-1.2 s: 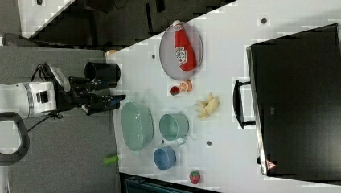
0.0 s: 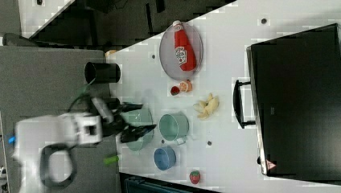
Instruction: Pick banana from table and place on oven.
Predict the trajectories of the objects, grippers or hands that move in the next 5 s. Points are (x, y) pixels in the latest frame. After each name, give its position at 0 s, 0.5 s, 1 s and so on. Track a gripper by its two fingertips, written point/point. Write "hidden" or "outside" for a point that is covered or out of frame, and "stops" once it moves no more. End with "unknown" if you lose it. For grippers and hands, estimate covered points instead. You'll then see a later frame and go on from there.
peeled toy banana: (207, 106) (208, 106) (209, 106) (209, 105) (209, 104) (207, 103) (158, 104) (129, 110) (196, 115) (262, 120) (302, 124)
black robot gripper: (143, 106)/(156, 126) (164, 106)/(177, 124) (186, 105)/(198, 121) (198, 105)/(209, 118) (200, 106)/(207, 115) (199, 107)/(203, 112) (150, 109)/(155, 115) (119, 116)/(125, 122) (183, 123)/(189, 129) (247, 129)/(252, 135) (262, 130)/(268, 139)

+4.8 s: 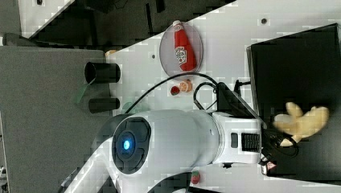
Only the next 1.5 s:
black robot gripper: (286, 133)/(290, 139) (226, 125)/(234, 138) (166, 116)/(178, 137) (107, 108)/(122, 135)

